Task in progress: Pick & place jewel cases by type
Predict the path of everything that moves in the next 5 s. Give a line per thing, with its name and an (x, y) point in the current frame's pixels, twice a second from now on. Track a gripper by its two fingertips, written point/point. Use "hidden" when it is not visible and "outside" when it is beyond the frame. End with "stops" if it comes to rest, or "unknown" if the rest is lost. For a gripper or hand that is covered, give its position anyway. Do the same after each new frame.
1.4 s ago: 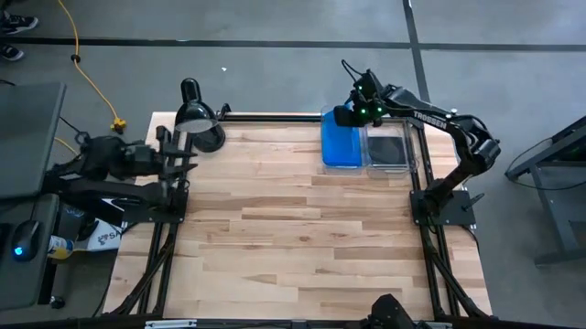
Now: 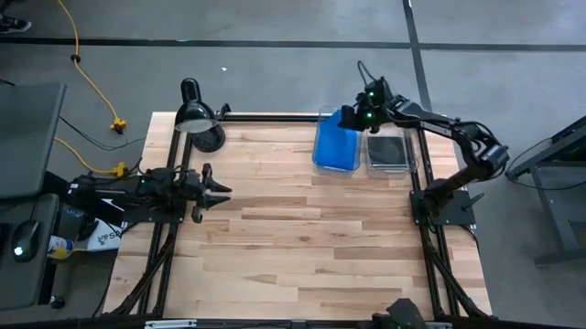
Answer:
robot's left gripper: (232, 192)/(231, 199) (232, 192)/(231, 199) (232, 189)/(231, 196) (232, 187)/(231, 194) (232, 184)/(231, 191) (231, 179)/(232, 187) (230, 171)/(231, 177) (230, 170)/(231, 177) (231, 172)/(233, 179) (235, 177)/(236, 184) (235, 177)/(236, 184)
robot's right gripper: (337, 127)/(340, 128) (343, 112)/(347, 113) (370, 119)/(370, 119) (384, 131)/(384, 131) (356, 151)/(356, 151) (361, 161)/(361, 161) (367, 165)/(367, 165) (367, 178)/(367, 178) (368, 185)/(368, 185) (368, 192)/(368, 192) (367, 193)/(367, 193)

